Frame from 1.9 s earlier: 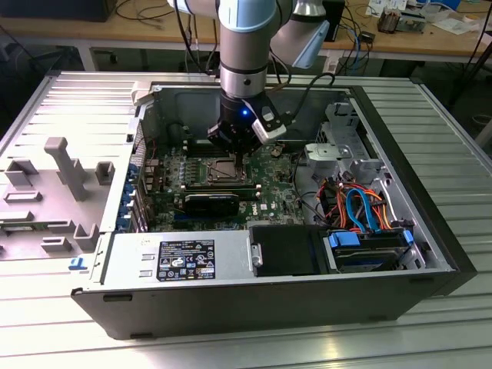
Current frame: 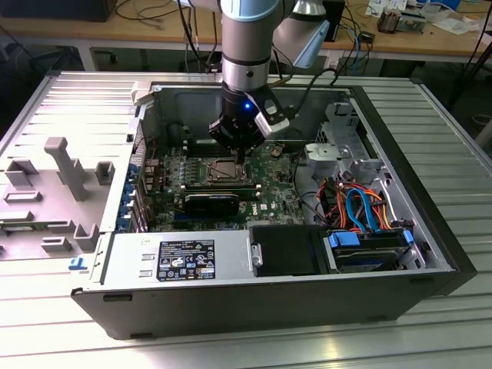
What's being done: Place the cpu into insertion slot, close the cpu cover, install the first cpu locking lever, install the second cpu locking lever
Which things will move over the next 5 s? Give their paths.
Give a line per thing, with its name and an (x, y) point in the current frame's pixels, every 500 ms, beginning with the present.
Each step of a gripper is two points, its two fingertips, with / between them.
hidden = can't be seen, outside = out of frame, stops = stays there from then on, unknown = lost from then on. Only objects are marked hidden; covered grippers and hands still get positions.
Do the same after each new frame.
gripper: (240, 161)/(240, 161) (240, 165)/(240, 165) (240, 166)/(240, 166) (240, 166)/(240, 166) (240, 166)/(240, 166) (241, 165)/(241, 165) (241, 166)/(241, 166) (242, 169)/(241, 169) (242, 168)/(241, 168) (242, 172)/(242, 172) (242, 174)/(242, 174)

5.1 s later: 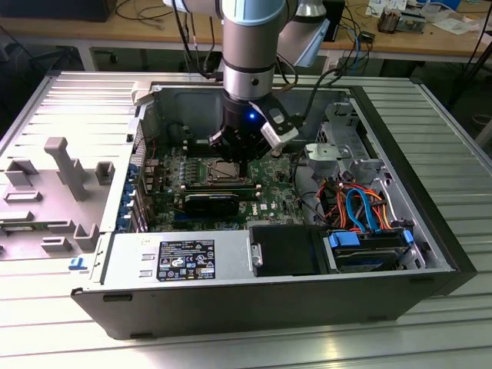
gripper: (242, 174)/(242, 174) (242, 176)/(241, 176) (235, 176)/(235, 176) (228, 170)/(228, 170) (218, 174)/(218, 174) (216, 174)/(216, 174) (217, 171)/(216, 171) (217, 169)/(216, 170) (217, 173)/(216, 173) (217, 176)/(216, 176) (213, 176)/(213, 176)

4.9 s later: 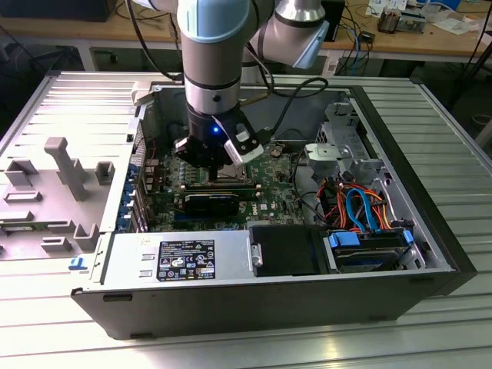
gripper: (214, 176)/(213, 176) (213, 175)/(213, 175) (213, 170)/(213, 170) (214, 165)/(213, 165) (218, 167)/(218, 167) (218, 167)/(218, 167) (218, 167)/(218, 167) (218, 167)/(218, 167) (218, 168)/(218, 168) (217, 171)/(217, 171) (216, 172)/(216, 172)

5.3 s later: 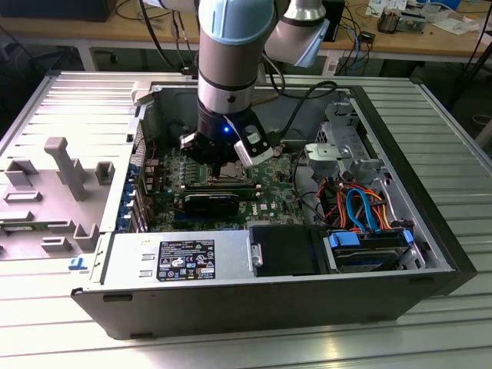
gripper: (216, 173)/(215, 173) (215, 174)/(214, 174) (213, 177)/(213, 177) (210, 179)/(209, 179) stops

